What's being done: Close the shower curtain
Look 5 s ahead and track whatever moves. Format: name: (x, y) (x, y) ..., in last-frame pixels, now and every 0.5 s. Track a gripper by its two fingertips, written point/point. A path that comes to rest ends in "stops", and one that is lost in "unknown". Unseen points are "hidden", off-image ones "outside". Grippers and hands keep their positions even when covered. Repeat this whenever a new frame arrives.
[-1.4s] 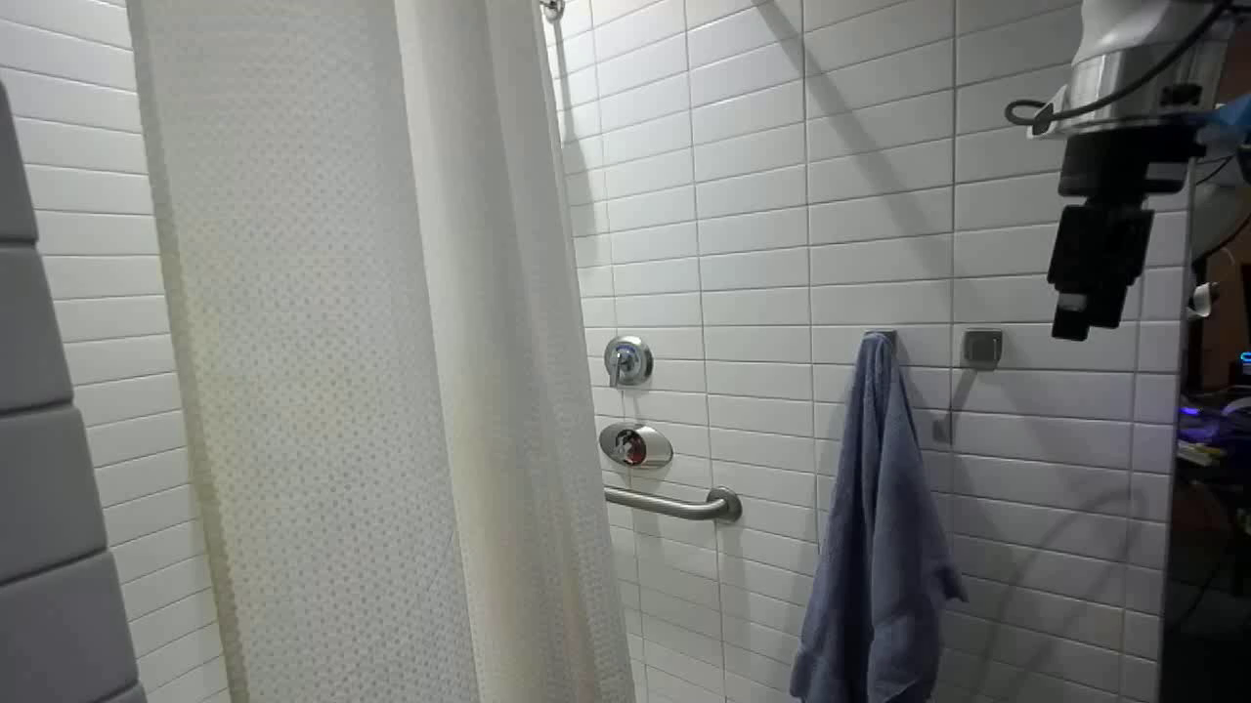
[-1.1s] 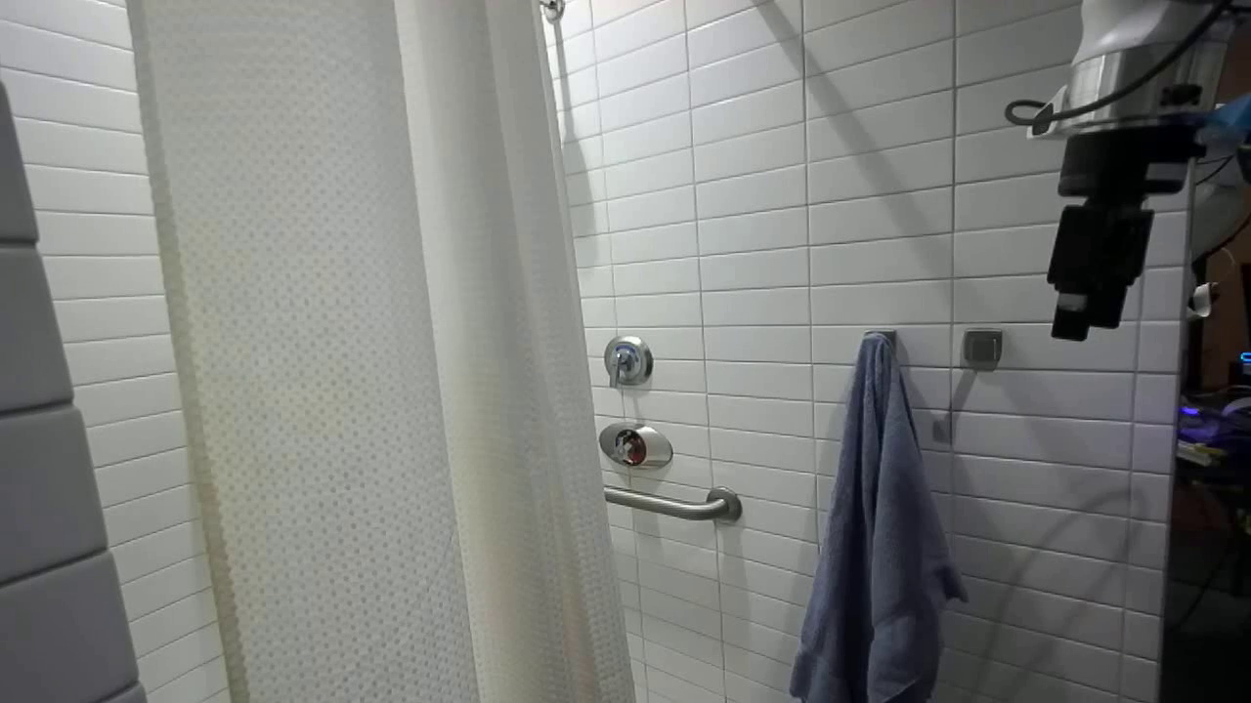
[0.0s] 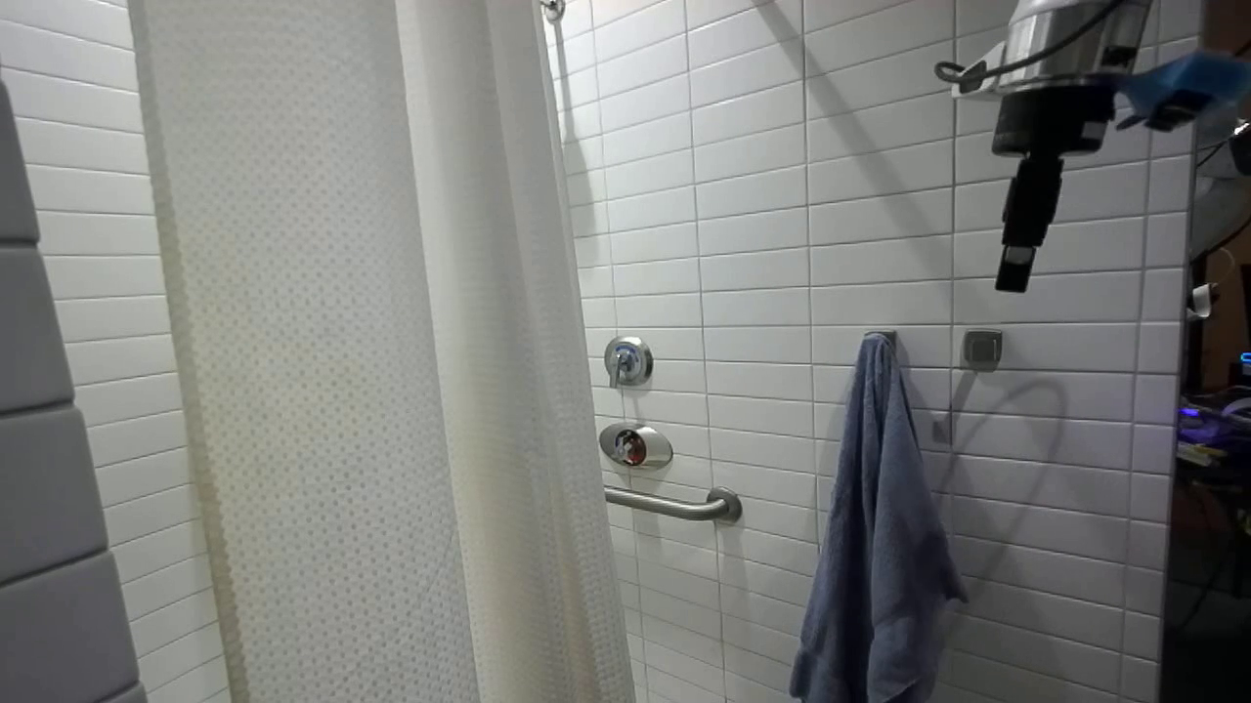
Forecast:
gripper: (1010, 287)/(1010, 298) (868, 264)/(888, 268) (853, 262)/(875, 266) (828, 254)/(855, 258) (748, 250)/(785, 255) (660, 245)/(700, 254) (597, 232)/(647, 239) (584, 220)/(647, 222) (546, 240)/(606, 245) (493, 263)/(548, 271) (513, 285)/(535, 287)

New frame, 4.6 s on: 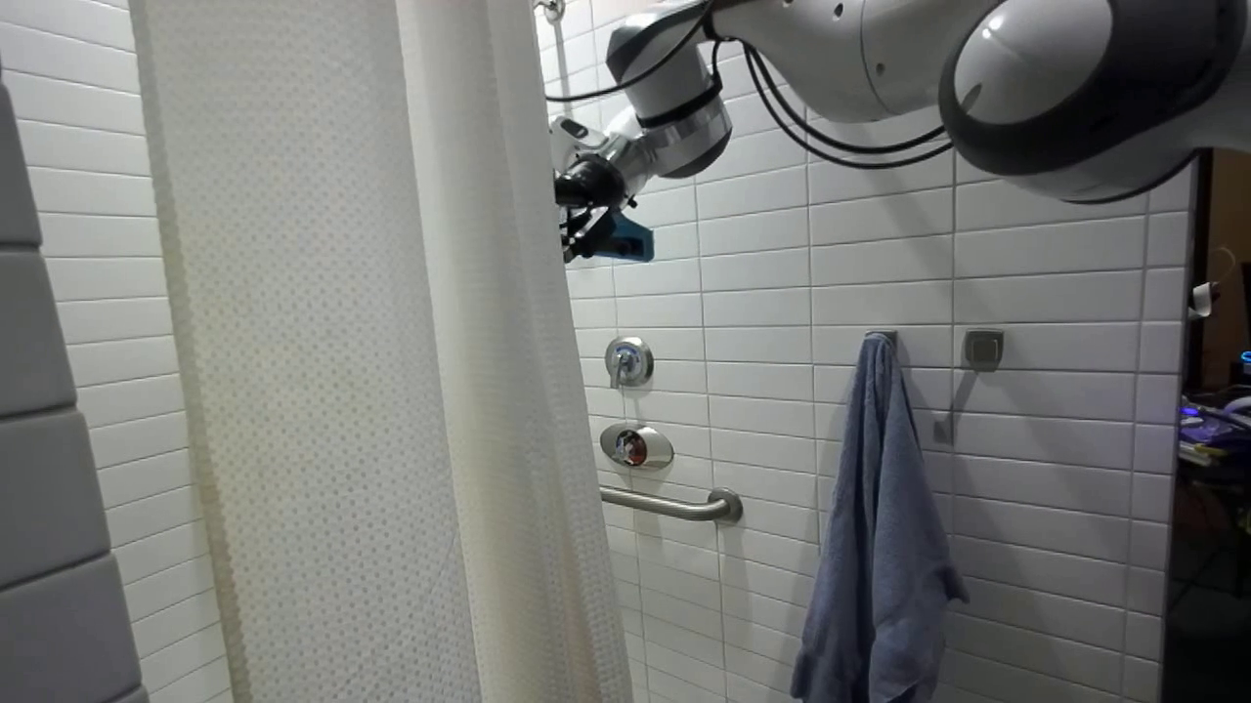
white shower curtain: (383, 353) (398, 354) (412, 355) (436, 352) (458, 353) (484, 352) (504, 353) (526, 355) (561, 352) (498, 344) (399, 340)
gripper: (487, 268)/(536, 275) (532, 288)/(547, 289) (621, 277)/(622, 277) (671, 275)/(671, 275) (719, 266)/(719, 266) (759, 256)/(759, 256) (786, 246)/(786, 246) (814, 234)/(815, 234) (836, 217)/(837, 217) (832, 223)/(836, 224) (815, 215)/(830, 214)

